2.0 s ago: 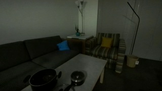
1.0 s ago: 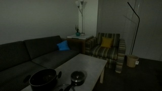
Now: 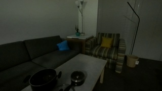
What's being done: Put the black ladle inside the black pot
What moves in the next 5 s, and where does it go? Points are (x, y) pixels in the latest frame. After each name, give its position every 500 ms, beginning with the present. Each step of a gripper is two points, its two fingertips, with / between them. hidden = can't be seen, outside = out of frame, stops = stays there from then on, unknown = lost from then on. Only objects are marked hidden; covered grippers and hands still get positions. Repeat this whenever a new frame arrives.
gripper: outside outside (1, 63)/outside (11, 77)/outside (11, 79)/outside (11, 85)/outside outside outside outside outside outside

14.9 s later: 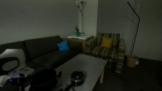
black ladle: (30, 89) (30, 85) (29, 83) (28, 83) (27, 77) (27, 76) (28, 79) (29, 79) (29, 78) (31, 77) (32, 75)
gripper: outside (31, 86)/(30, 85) (30, 84)/(29, 82) (29, 84)/(29, 83) (28, 78)/(27, 77) (29, 74)/(28, 73) (34, 77)/(32, 76) (34, 77)/(33, 77) (35, 77)/(33, 77) (36, 75)/(35, 75) (39, 73)/(37, 73)

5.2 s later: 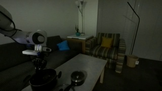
black ladle: (32, 75) (33, 74) (28, 77) (28, 76) (30, 73) (29, 74) (29, 78) (28, 80) (29, 80) (30, 76) (32, 71)
gripper: (39, 72)/(38, 72) (40, 71)/(38, 71) (33, 75)/(31, 75) (34, 74)/(32, 74) (37, 70)/(35, 70) (37, 70)/(35, 70) (35, 76)/(33, 76) (33, 79)/(32, 79) (33, 80)/(32, 79) (36, 73)/(35, 73) (38, 68)/(36, 68)

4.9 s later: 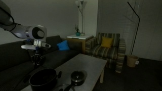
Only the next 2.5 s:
black ladle: (31, 71) (35, 72) (39, 74) (41, 77) (38, 78) (33, 81)
gripper: (38, 68)/(36, 68) (41, 68)/(40, 68) (44, 71)/(43, 70) (45, 77)/(44, 76) (42, 77)/(41, 77) (38, 76)/(36, 76)

